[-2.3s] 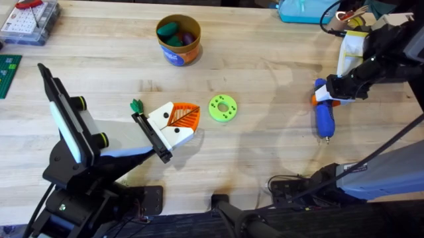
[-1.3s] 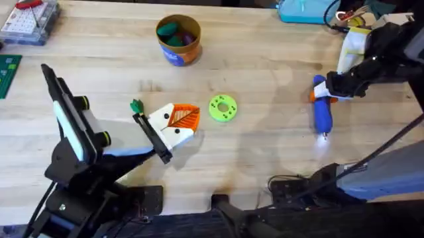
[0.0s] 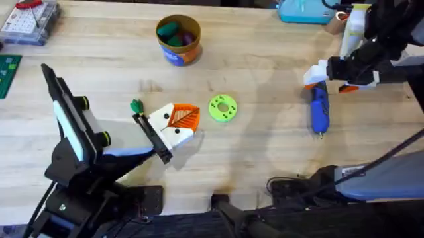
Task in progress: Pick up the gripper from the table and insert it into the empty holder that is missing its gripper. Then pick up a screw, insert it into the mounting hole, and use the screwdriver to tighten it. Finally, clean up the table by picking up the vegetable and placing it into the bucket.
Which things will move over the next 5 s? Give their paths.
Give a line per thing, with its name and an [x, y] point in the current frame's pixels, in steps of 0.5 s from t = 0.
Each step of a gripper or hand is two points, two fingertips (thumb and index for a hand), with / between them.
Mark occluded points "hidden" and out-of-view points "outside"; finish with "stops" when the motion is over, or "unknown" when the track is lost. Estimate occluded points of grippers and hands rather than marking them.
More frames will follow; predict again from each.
blue electric screwdriver: [319, 106] [319, 106] [319, 106] [319, 105] [328, 80] [340, 50] hidden hidden hidden hidden [144, 5]
right gripper: [306, 87]/[341, 90] [302, 91]/[335, 95] [299, 95]/[332, 98] [307, 94]/[330, 97] [320, 68]/[339, 72] [333, 36]/[351, 40] outside outside outside outside outside

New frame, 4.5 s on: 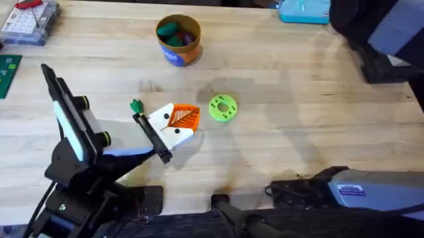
blue electric screwdriver: hidden [144, 5] [149, 15] [153, 20] [151, 26] [149, 31] [149, 35] [148, 38] [146, 41] [144, 44] [143, 48]
right gripper: outside outside outside outside [131, 0]/[144, 0] [129, 2]/[143, 0] [129, 7]/[142, 0] [130, 18]/[142, 0] [130, 28]/[143, 0] [130, 39]/[143, 5] [130, 49]/[143, 13]

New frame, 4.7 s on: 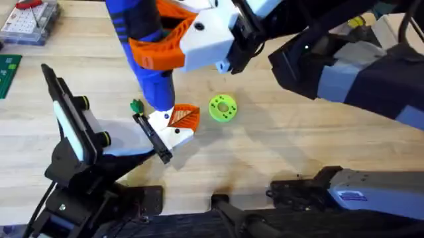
blue electric screwdriver: [143, 46] [142, 50] [141, 53] [143, 52] [142, 53] [143, 56] [143, 56] [143, 57] stops
right gripper: [129, 44]/[142, 9] [130, 53]/[143, 16] [130, 63]/[143, 22] [133, 63]/[145, 22] [133, 63]/[145, 23] [134, 67]/[145, 26] [134, 68]/[146, 27] [134, 68]/[146, 28] [135, 70]/[146, 29] stops

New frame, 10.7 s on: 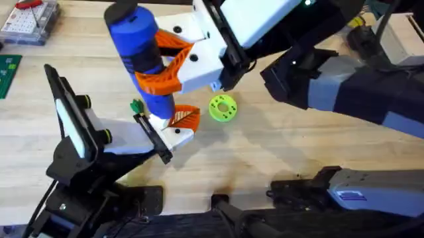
blue electric screwdriver: [144, 60] [141, 59] [141, 59] [140, 45] [158, 34] [196, 28] [242, 26] [270, 43] [276, 69] [274, 76] [274, 75]
right gripper: [136, 75]/[146, 34] [133, 73]/[143, 33] [133, 72]/[143, 32] [127, 43]/[139, 13] [138, 13]/[151, 0] [174, 2]/[188, 0] [221, 15]/[236, 5] [252, 46]/[262, 28] [262, 74]/[266, 60] [261, 82]/[266, 65] [268, 69]/[275, 47]

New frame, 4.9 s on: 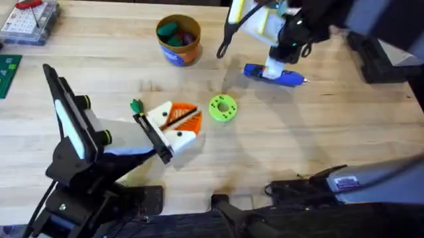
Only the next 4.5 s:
left gripper: [196, 106]/[201, 112] [185, 92]/[213, 123] [149, 80]/[187, 98] [125, 72]/[171, 82] [119, 70]/[166, 78] [120, 71]/[166, 78] [119, 71]/[165, 78] [113, 69]/[158, 74] [107, 68]/[150, 71] [101, 68]/[142, 69]
right gripper: [266, 75]/[274, 50] [278, 46]/[276, 32] [285, 67]/[313, 42] [294, 90]/[334, 63] [299, 99]/[338, 75] [298, 99]/[338, 75] [295, 96]/[334, 73] [291, 89]/[330, 73] [289, 85]/[327, 73] [289, 80]/[326, 74]
human hand: outside outside outside outside outside outside outside outside [272, 196]/[272, 184] [261, 101]/[274, 87]

